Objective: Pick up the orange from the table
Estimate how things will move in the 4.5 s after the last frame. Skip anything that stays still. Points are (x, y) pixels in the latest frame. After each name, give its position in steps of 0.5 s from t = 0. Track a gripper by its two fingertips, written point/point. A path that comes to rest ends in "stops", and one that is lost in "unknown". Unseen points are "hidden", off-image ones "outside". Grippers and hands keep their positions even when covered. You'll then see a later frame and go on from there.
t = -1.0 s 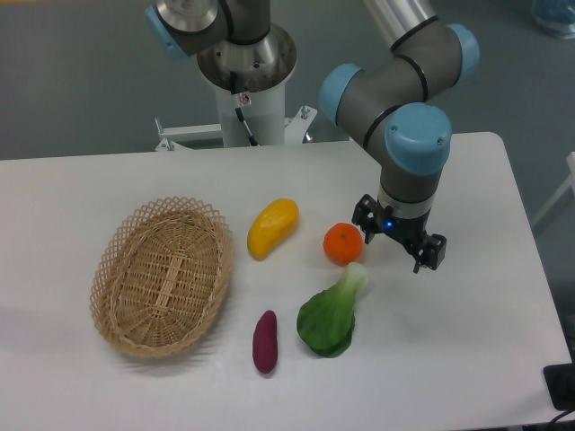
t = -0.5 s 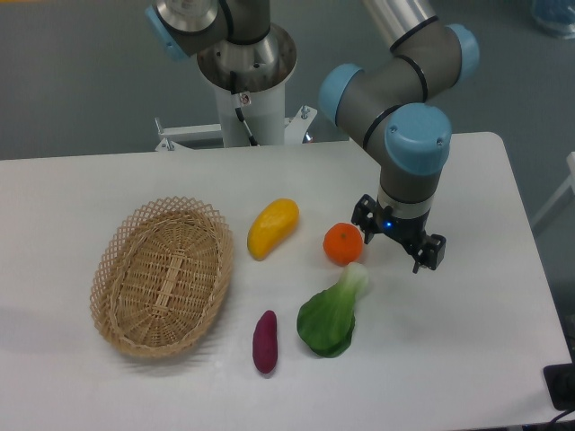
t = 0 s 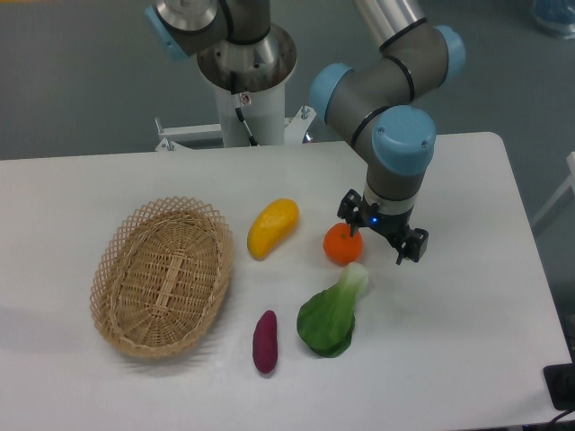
orange: (342, 243) (342, 243) (342, 243) (342, 243) (346, 244) (355, 245) (364, 246) (378, 249) (393, 258) (398, 265)
gripper: (397, 259)/(354, 233) (393, 256)/(351, 231) (375, 248)/(335, 223) (369, 249)/(330, 225) (363, 254)/(325, 230) (358, 255)/(332, 240) (374, 253)/(347, 237) (393, 257)/(364, 241) (408, 264)/(378, 247) (418, 279)/(387, 262)

